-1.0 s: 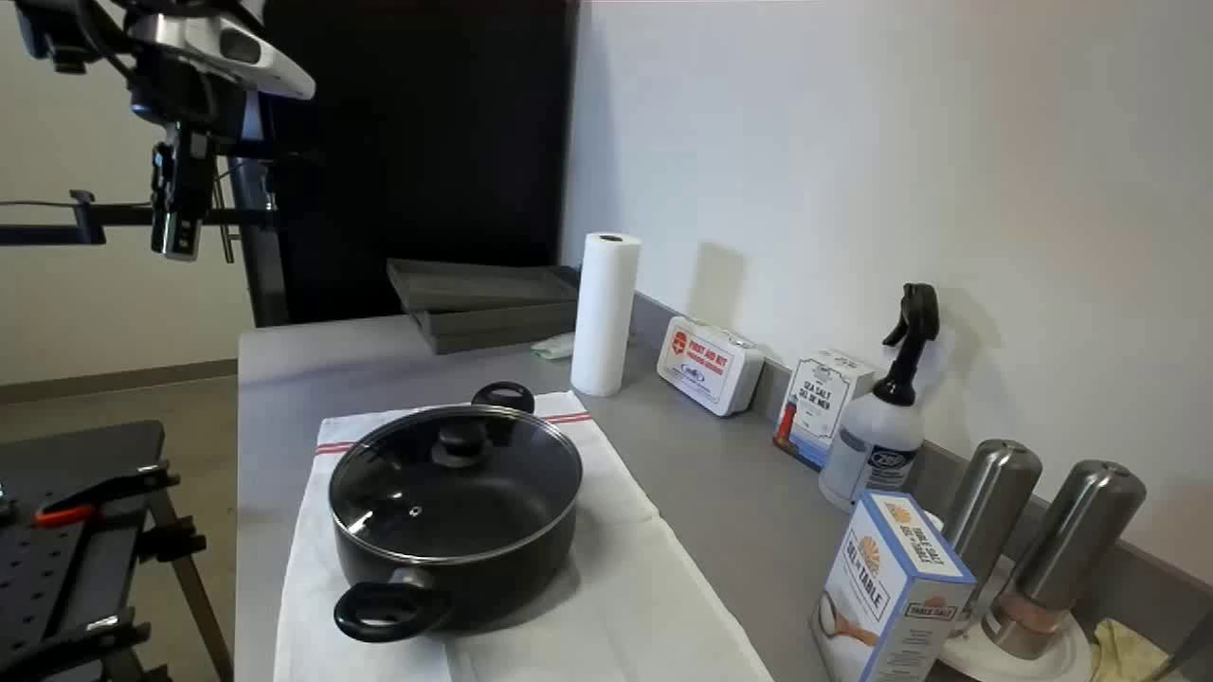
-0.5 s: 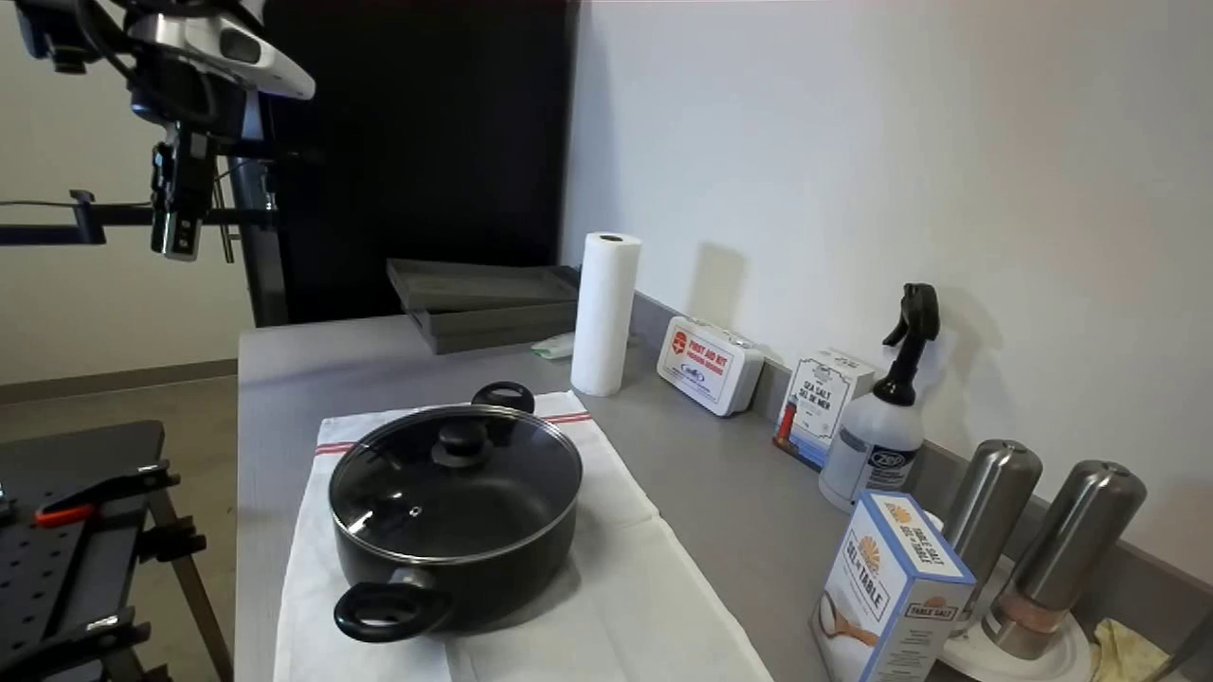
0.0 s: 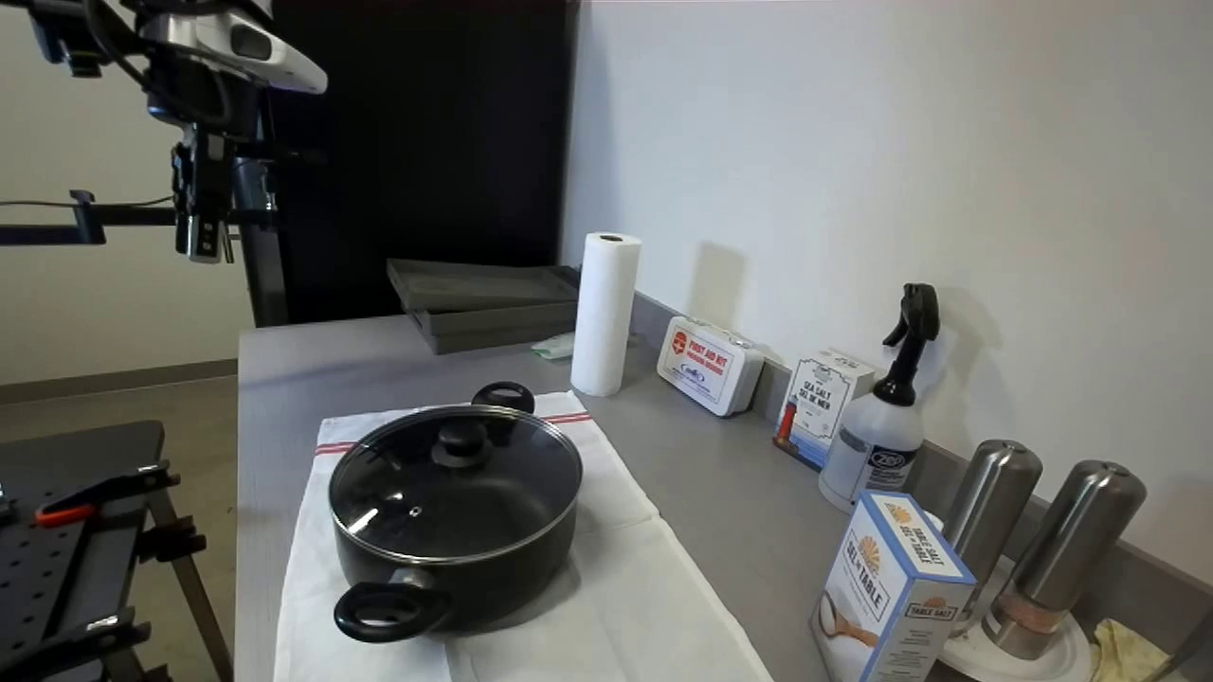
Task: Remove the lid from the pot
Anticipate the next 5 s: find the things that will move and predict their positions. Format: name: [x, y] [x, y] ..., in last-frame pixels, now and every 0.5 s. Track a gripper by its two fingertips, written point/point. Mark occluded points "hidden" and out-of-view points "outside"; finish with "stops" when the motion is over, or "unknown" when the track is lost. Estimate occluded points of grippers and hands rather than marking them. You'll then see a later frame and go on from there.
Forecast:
glass pot lid with black knob: [457, 481] [457, 481] [457, 481] [457, 481] [457, 481] [457, 481] [457, 481] [457, 481] [457, 481] [455, 481] [453, 451]
gripper: [206, 262]/[194, 255] [284, 298]/[271, 284] [357, 344]/[343, 317] [401, 383]/[388, 346] [436, 416]/[423, 374] [457, 446]/[446, 400] [470, 460]/[458, 413] [475, 465]/[463, 417] [470, 467]/[462, 434] [468, 461]/[462, 435] [467, 429]/[459, 406]

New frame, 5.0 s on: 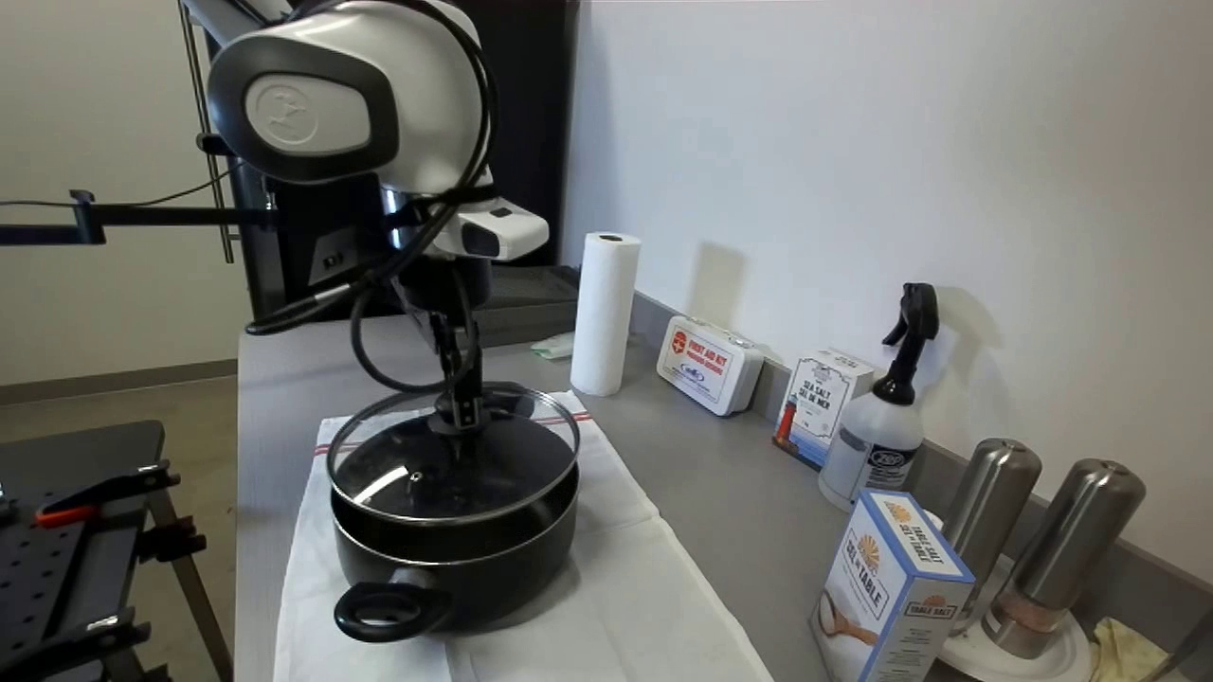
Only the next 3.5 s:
glass pot lid with black knob: [453, 451] [426, 406] [407, 390] [388, 376] [372, 367] [381, 393] [389, 414] [390, 422]
gripper: [467, 429]/[459, 406] [442, 383]/[430, 365] [418, 343]/[401, 330] [397, 328]/[375, 319] [393, 345]/[369, 338] [399, 373]/[375, 365] [406, 404]/[382, 395] [411, 403]/[383, 393]

